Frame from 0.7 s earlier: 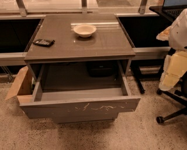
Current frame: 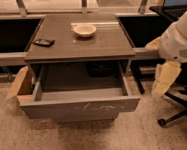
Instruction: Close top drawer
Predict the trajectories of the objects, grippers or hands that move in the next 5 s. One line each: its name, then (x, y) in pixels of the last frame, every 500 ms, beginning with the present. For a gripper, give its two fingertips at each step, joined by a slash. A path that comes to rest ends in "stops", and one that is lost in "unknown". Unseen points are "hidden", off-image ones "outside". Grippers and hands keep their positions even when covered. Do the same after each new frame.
grey drawer with scratched front: (81, 84) (81, 84) (81, 84) (81, 84) (81, 84) (81, 84) (81, 83) (81, 82) (81, 76) (81, 69) (81, 63)
black case: (101, 67) (101, 67) (101, 67) (101, 67) (101, 67) (101, 67) (101, 67) (101, 65) (100, 61) (100, 58) hidden
robot gripper with yellow fingers: (146, 47)/(156, 96) (126, 72)/(137, 109) (117, 91)/(126, 113) (115, 106)/(118, 114) (113, 113)/(115, 117) (112, 113)/(113, 117) (111, 111)/(112, 115) (110, 108)/(112, 113) (110, 99)/(114, 116) (109, 91)/(116, 117) (109, 87)/(114, 111)

